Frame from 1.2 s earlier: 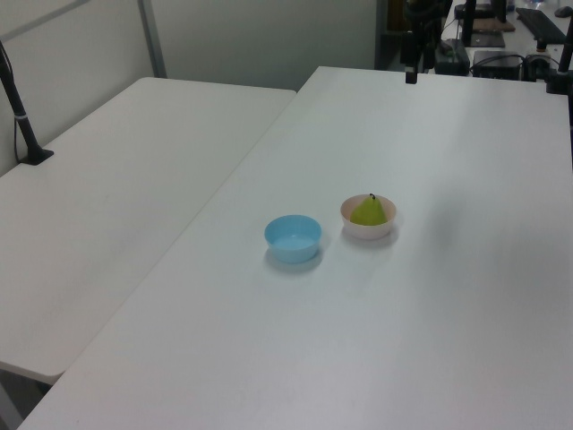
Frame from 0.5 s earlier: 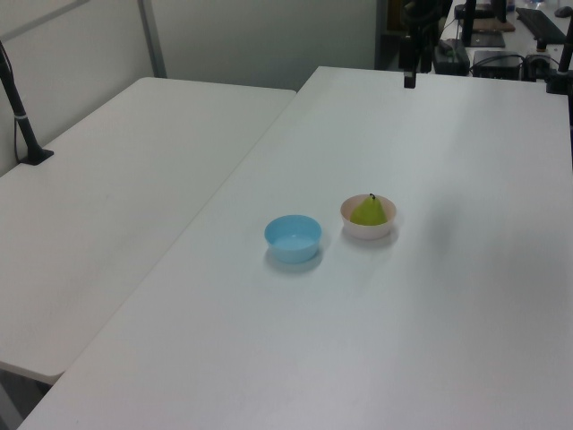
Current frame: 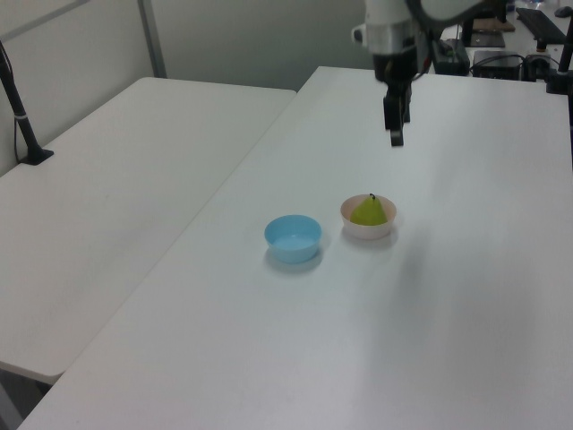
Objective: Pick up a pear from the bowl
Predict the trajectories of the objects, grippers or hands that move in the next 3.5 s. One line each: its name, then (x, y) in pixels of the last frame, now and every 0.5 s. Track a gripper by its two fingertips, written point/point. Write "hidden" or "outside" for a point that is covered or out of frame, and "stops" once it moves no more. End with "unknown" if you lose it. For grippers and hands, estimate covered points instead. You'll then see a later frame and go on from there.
green pear: (369, 213) (369, 213) (369, 213) (372, 212) (368, 202) (370, 166) (379, 147) (381, 168)
gripper: (405, 121)/(398, 142) (385, 165)/(380, 189) (377, 188)/(372, 213) (375, 201)/(372, 225) (373, 205)/(371, 226) (374, 152)/(370, 171) (391, 129)/(387, 145) (389, 158)/(386, 175)

